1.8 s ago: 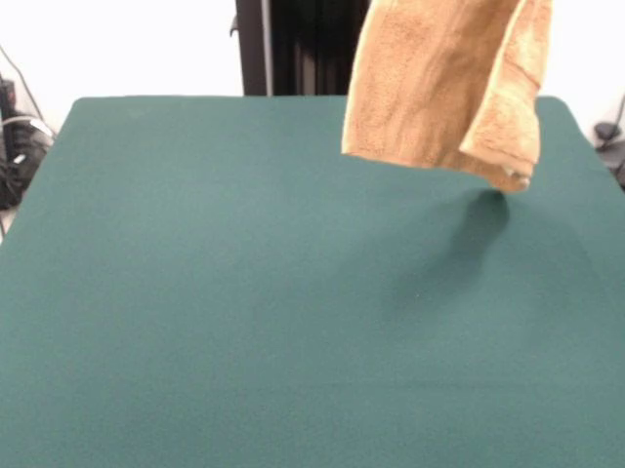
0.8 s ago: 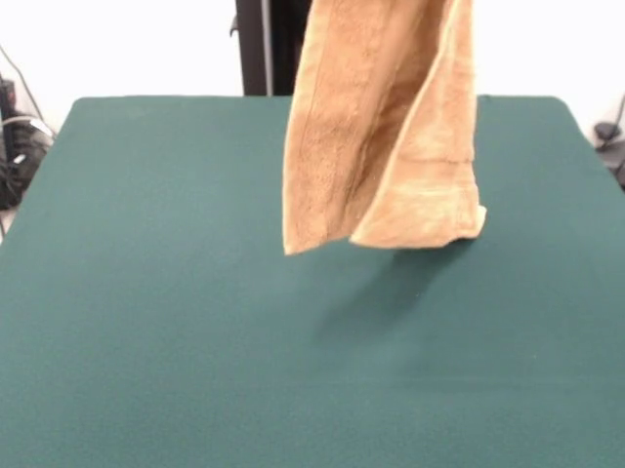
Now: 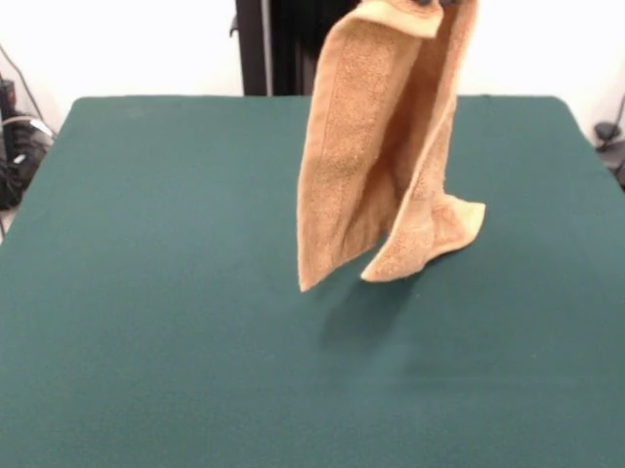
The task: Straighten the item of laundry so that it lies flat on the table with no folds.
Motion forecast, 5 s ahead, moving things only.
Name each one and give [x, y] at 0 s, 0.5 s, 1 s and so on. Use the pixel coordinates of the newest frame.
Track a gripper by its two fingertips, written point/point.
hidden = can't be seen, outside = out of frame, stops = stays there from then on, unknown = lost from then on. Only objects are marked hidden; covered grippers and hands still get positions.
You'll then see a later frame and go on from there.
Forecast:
orange towel: [383, 156] [393, 163] [364, 203] [340, 233] [333, 240] [328, 239] [304, 240] [227, 332] [215, 339] stops
gripper: [440, 4]/[440, 4] [446, 44]/[446, 44] [409, 110]/[409, 110] [364, 191]/[364, 191] [359, 217]/[359, 217] [335, 217]/[335, 217] [257, 162]/[257, 162] [197, 115]/[126, 103] [146, 105]/[69, 92] [162, 107]/[85, 95] [311, 122]/[241, 114]

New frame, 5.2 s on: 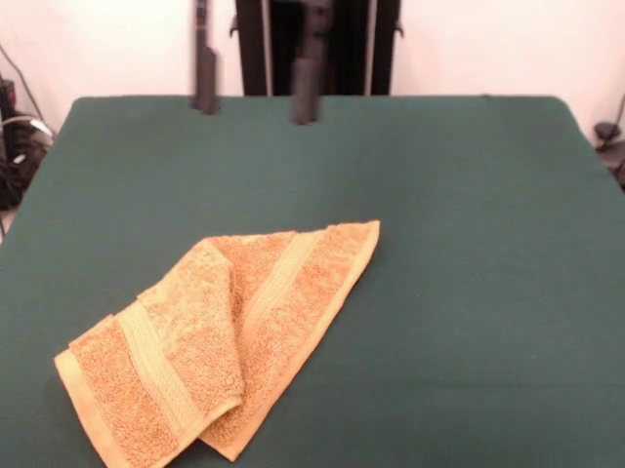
gripper: [292, 120]/[221, 111] [369, 136]/[305, 132] [386, 184]/[328, 182] [371, 234]/[319, 234] [369, 258]/[323, 259] [394, 258]/[352, 260] [399, 248]/[360, 250] [395, 240]/[359, 242] [401, 244]/[365, 247] [416, 254]/[384, 257] [402, 256]/[402, 256]

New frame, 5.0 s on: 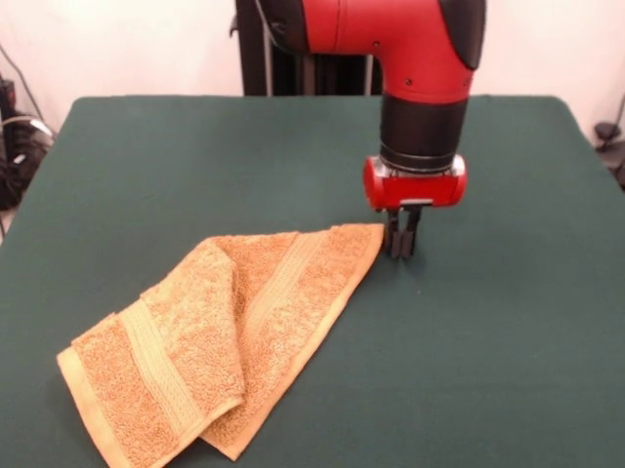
gripper: [402, 254]/[402, 254] [428, 235]/[392, 235] [415, 208]/[380, 208] [392, 216]/[359, 215] [392, 216]/[359, 215] [396, 214]/[363, 212] [402, 191]/[368, 189] [399, 182]/[363, 180] [383, 209]/[348, 207] [382, 237]/[348, 234] [383, 237]/[349, 235]

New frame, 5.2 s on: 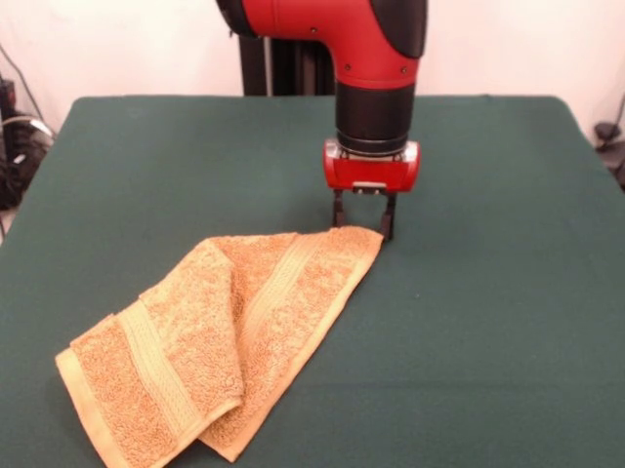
orange towel: [216, 340] [216, 339] [217, 338] [244, 309] [353, 240] [367, 231] [364, 247] stops
gripper: [382, 237]/[349, 235] [362, 236]/[362, 236] [365, 233]/[365, 233] [394, 174]/[394, 174] [487, 114]/[487, 114] [473, 99]/[456, 97] [456, 103]/[419, 98] [452, 118]/[416, 113] [405, 181]/[369, 174] [351, 230]/[315, 222] [352, 252]/[315, 245]

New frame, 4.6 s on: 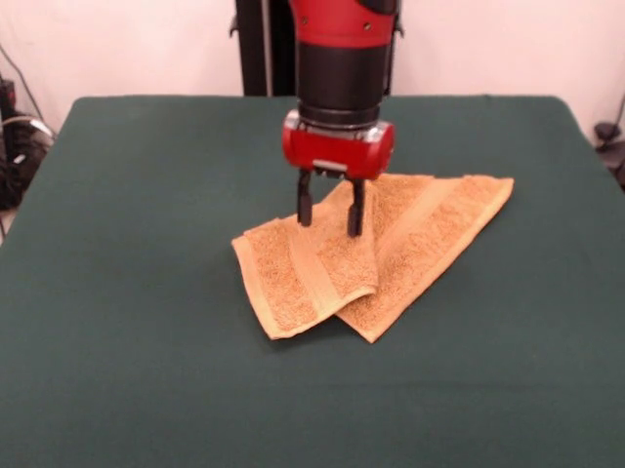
gripper: [350, 232]/[314, 224] [353, 253]/[316, 246] [364, 277]/[324, 270] [373, 303]/[332, 296] [408, 302]/[365, 296] [434, 299]/[391, 294] [414, 299]/[373, 293] [414, 300]/[373, 294] [405, 290]/[365, 284] [361, 261]/[319, 254] [322, 247]/[279, 239]

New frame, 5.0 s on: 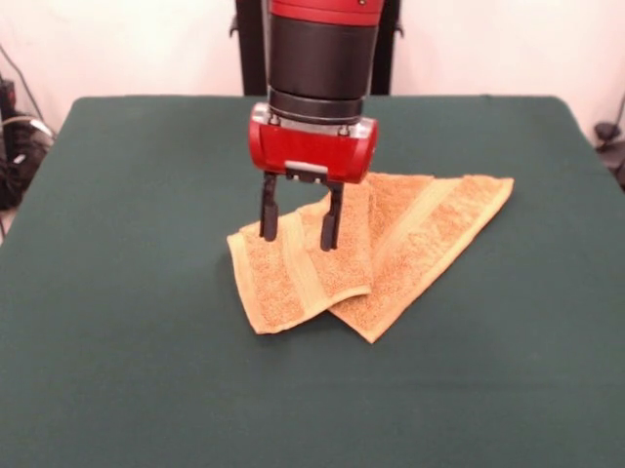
gripper: [323, 247]/[279, 238] [331, 255]/[289, 247] [334, 267]/[295, 260] [326, 268]/[288, 261] [265, 269]/[229, 260] [239, 259]/[203, 250] [242, 245]/[204, 236] [260, 255]/[224, 247] [273, 268]/[246, 263] [267, 270]/[267, 270] [268, 253]/[267, 253]

